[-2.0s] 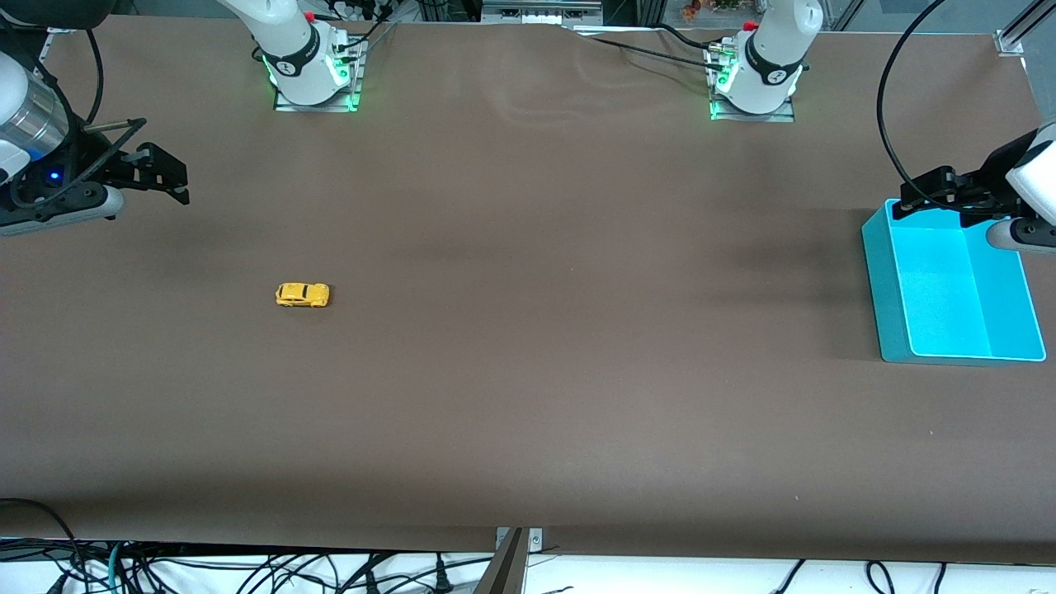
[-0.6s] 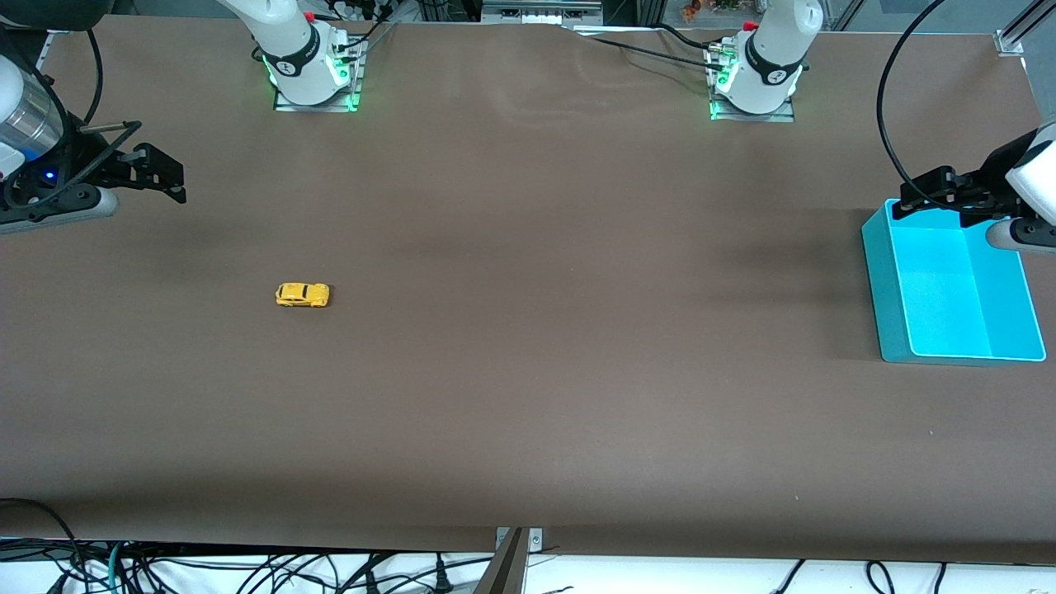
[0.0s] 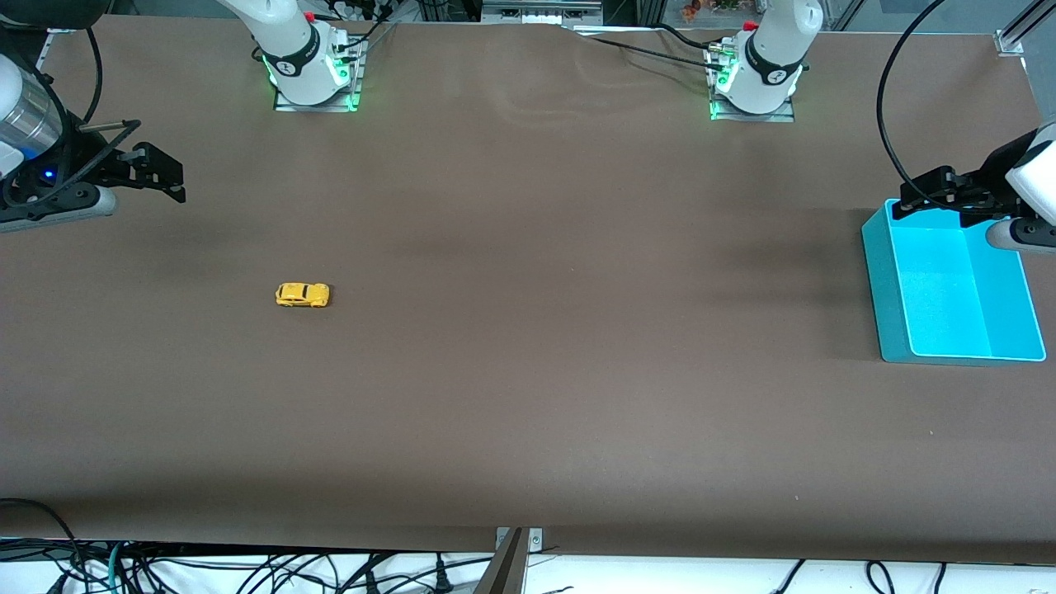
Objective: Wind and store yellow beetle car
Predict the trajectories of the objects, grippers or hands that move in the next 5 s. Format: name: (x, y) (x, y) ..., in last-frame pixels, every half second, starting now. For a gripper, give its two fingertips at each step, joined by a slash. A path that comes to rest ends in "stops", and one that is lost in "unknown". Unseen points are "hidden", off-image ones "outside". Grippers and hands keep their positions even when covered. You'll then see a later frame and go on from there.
robot's right gripper: (112, 209)/(180, 197) (112, 205)/(179, 193) (112, 204)/(179, 192) (112, 203)/(179, 192) (113, 203)/(180, 192) (117, 204)/(184, 192) (138, 219)/(201, 207) (175, 242)/(233, 230) (215, 245)/(267, 234) (260, 246)/(302, 220) (293, 275)/(316, 235)

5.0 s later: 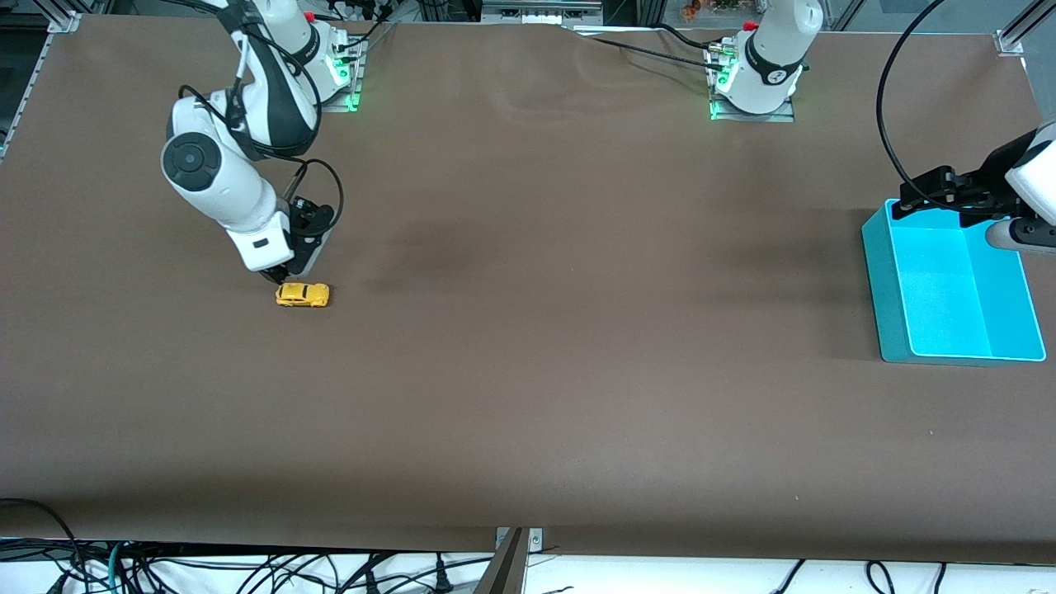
yellow toy beetle car: (302, 295) (302, 295) (302, 295) (302, 295) (302, 295) (307, 295) (302, 295) (282, 296) (261, 297) (240, 299) (217, 301)
robot's right gripper: (295, 276)/(317, 235) (290, 298)/(299, 256) (292, 309)/(296, 268) (291, 312)/(294, 273) (298, 304)/(300, 285) (302, 304)/(303, 286) (299, 304)/(299, 286) (287, 305)/(287, 287) (264, 307)/(264, 288) (236, 307)/(235, 289) (195, 311)/(195, 293)

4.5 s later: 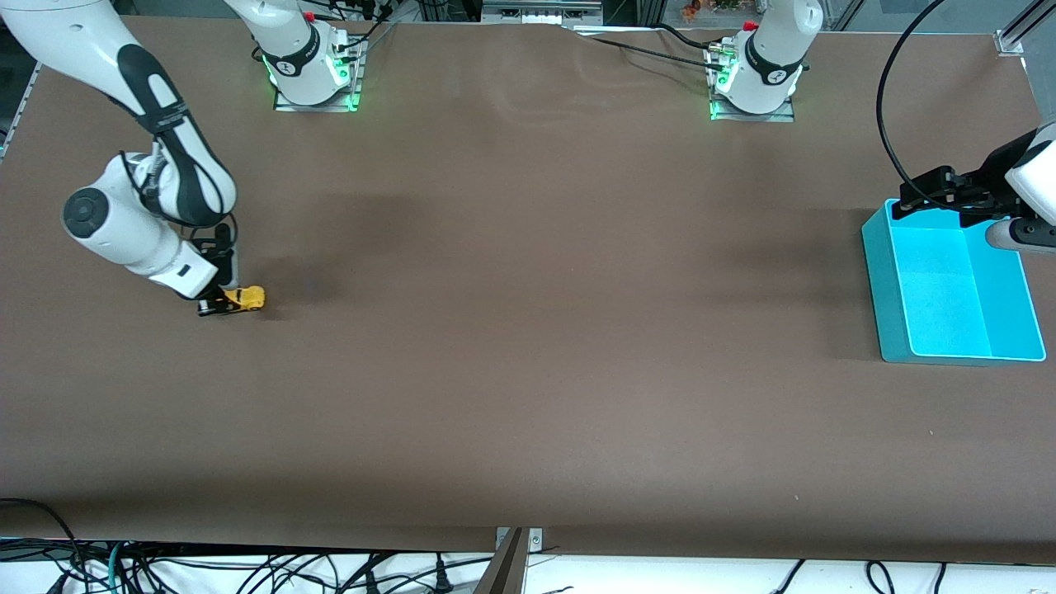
yellow toy beetle car: (239, 299) (215, 301) (195, 304) (195, 304) (346, 298) (500, 292) (658, 285) (838, 272) stops
robot's left gripper: (897, 211)/(959, 219) (897, 211)/(959, 219) (897, 211)/(959, 219) (897, 211)/(959, 219) (897, 211)/(959, 219) (897, 211)/(959, 219) (897, 211)/(959, 219) (897, 212)/(959, 219) (885, 208)/(945, 221) (881, 204)/(928, 241) (874, 223)/(901, 268)
robot's right gripper: (233, 307)/(233, 290) (193, 311)/(193, 293) (188, 312)/(190, 294) (187, 312)/(190, 294) (182, 320)/(189, 285) (181, 322)/(188, 282) (181, 321)/(188, 282) (188, 323)/(194, 281) (184, 320)/(190, 275) (174, 316)/(186, 268) (152, 277)/(179, 226)

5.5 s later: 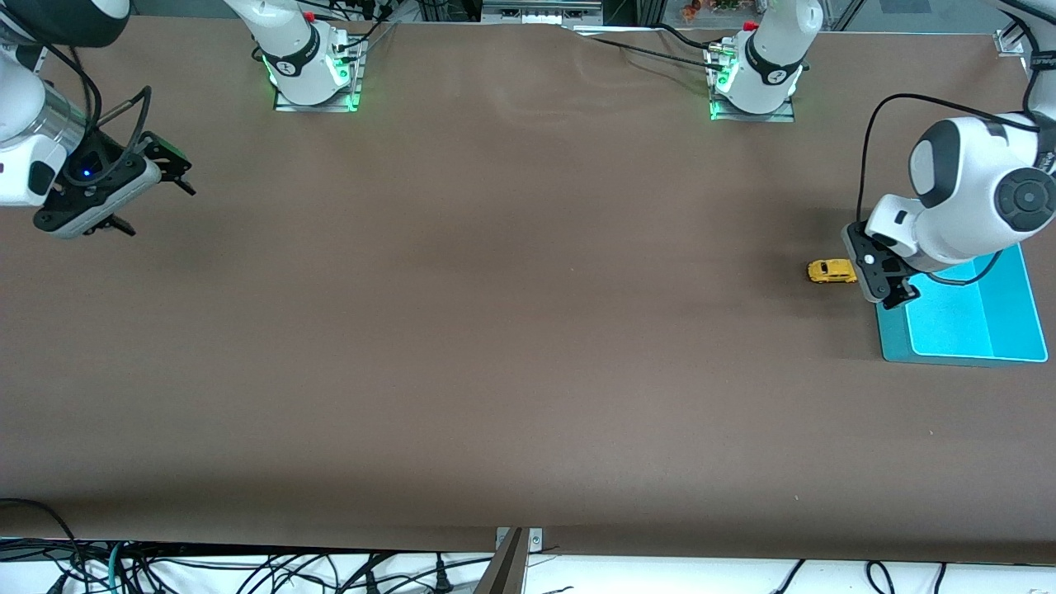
yellow toy beetle car: (835, 271) (835, 271) (835, 271) (835, 271) (835, 271) (839, 271) (849, 273) (859, 275) (894, 283) (929, 288) (949, 292)
robot's left gripper: (853, 250)/(870, 295) (850, 253)/(866, 295) (845, 259)/(859, 299) (839, 258)/(849, 298) (835, 256)/(846, 295) (832, 261)/(841, 292) (837, 269)/(842, 286) (854, 264)/(858, 284) (902, 271)/(905, 293) (934, 278)/(934, 300) (953, 285)/(952, 304)
robot's right gripper: (135, 228)/(190, 192) (139, 203)/(199, 185) (136, 200)/(197, 183) (135, 200)/(196, 183) (127, 195)/(189, 179) (124, 195)/(187, 179) (114, 192)/(178, 177) stops

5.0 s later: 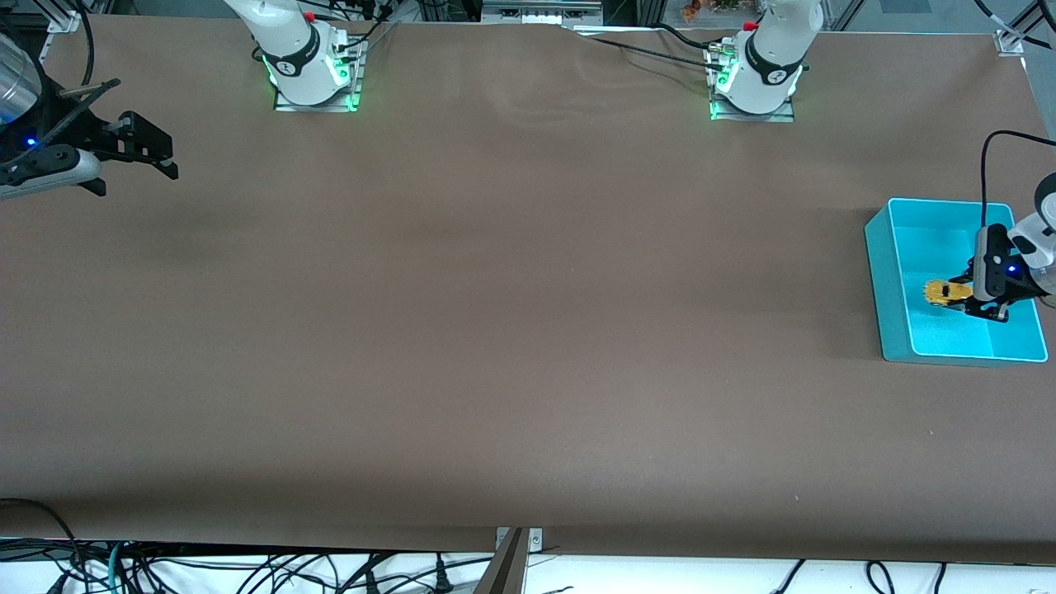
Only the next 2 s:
robot's left gripper: (954, 284)/(953, 304) (935, 280)/(935, 299) (933, 272)/(934, 303) (972, 241)/(986, 289) (922, 224)/(965, 268)

